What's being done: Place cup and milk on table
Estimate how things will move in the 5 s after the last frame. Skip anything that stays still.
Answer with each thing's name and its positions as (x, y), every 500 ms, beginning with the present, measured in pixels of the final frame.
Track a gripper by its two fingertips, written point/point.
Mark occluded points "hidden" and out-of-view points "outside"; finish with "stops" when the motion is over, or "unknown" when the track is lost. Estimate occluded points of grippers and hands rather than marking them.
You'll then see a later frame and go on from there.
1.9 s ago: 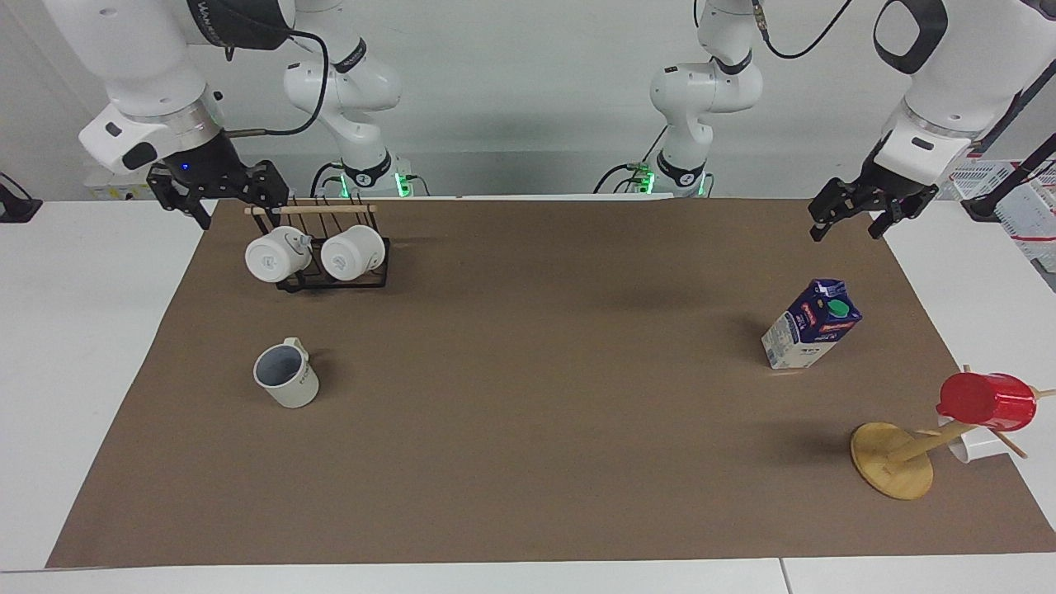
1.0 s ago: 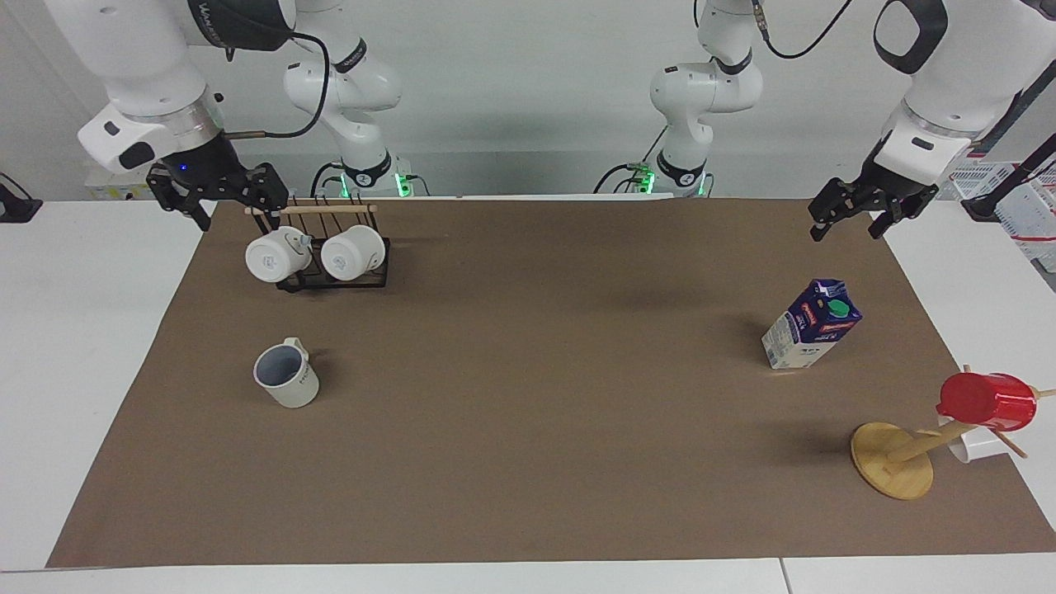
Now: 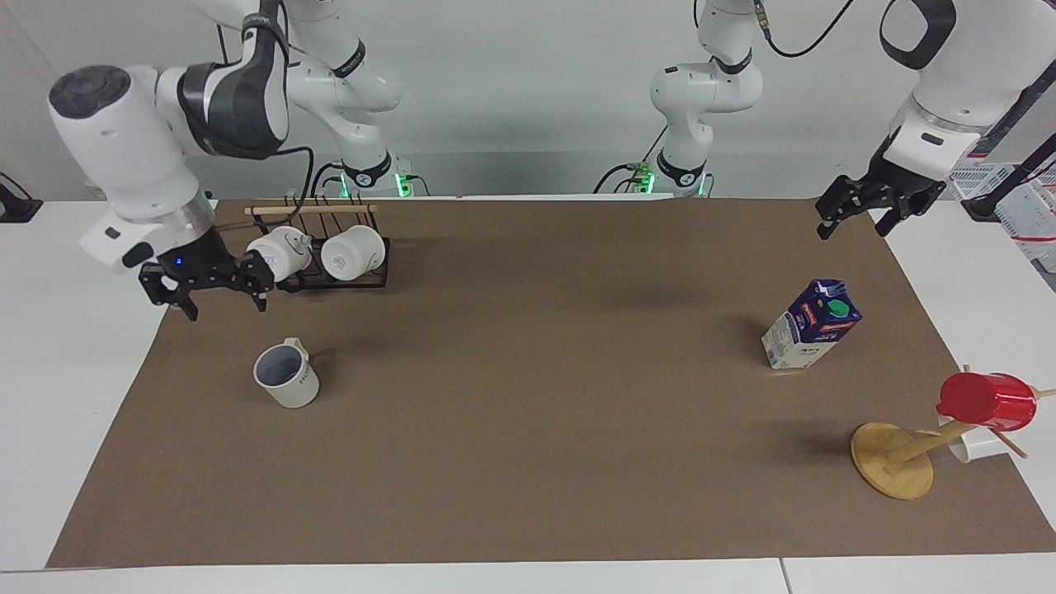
white mug with dark interior: (287, 373) (287, 373) (287, 373) (288, 373) (299, 372) (348, 362) (457, 344) (524, 336) (544, 337) stops
blue and white milk carton: (810, 327) (810, 327) (810, 327) (810, 327) (811, 327) (819, 322) (835, 297) (842, 278) (840, 272) (840, 272) (821, 275)
robot's left gripper: (827, 235)/(881, 231) (820, 262)/(872, 259) (814, 295)/(861, 290) (802, 310)/(848, 304) (809, 316)/(841, 312) (827, 314)/(846, 311) (845, 287)/(866, 284) (855, 256)/(876, 254) (853, 250)/(874, 248) (853, 250)/(874, 248) (833, 253)/(855, 252)
robot's right gripper: (197, 315)/(261, 307) (217, 363)/(273, 351) (234, 383)/(286, 370) (243, 394)/(282, 383) (269, 388)/(272, 387) (326, 372)/(329, 371) (444, 357)/(446, 356) (507, 341)/(509, 341) (520, 344)/(523, 344) (533, 341)/(535, 341) (526, 347)/(534, 346)

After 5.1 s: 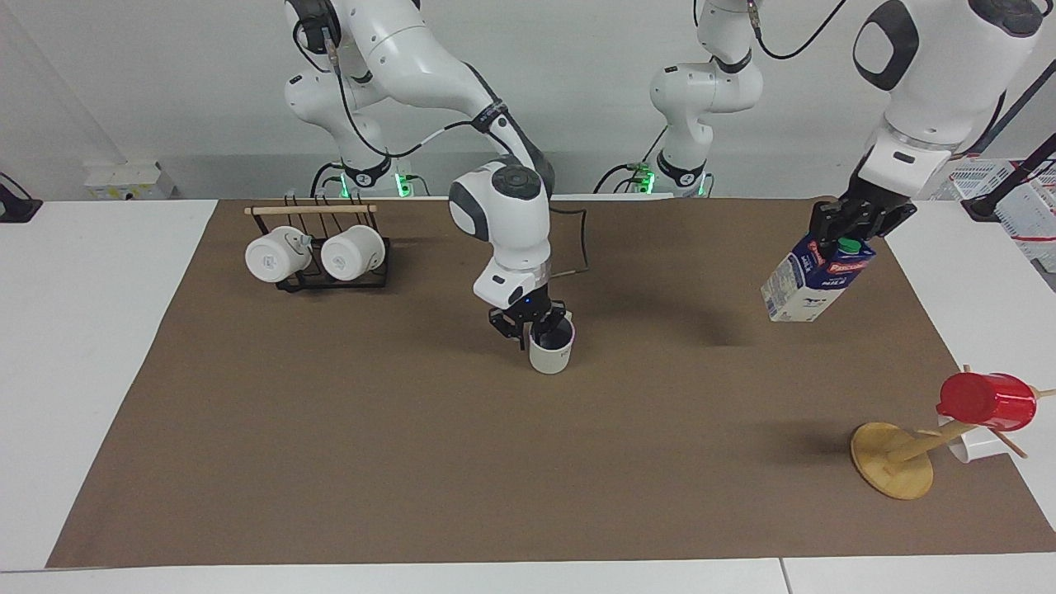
blue and white milk carton: (817, 276) (735, 296) (624, 320) (609, 325) stops
robot's left gripper: (822, 255)/(845, 253) (731, 277)/(753, 274) (619, 305)/(640, 301) (605, 314)/(625, 310) (605, 316)/(625, 312) (599, 317)/(637, 309) (631, 274)/(680, 264) (744, 269)/(796, 262) (856, 226)/(910, 223) (862, 207)/(918, 205) (858, 207)/(913, 203)
robot's right gripper: (524, 347)/(536, 346) (456, 314)/(509, 314) (322, 278)/(383, 283) (225, 230)/(286, 236) (192, 210)/(253, 216) (199, 209)/(260, 215) (218, 200)/(280, 204) (233, 204)/(295, 208) (230, 206)/(294, 206) stops

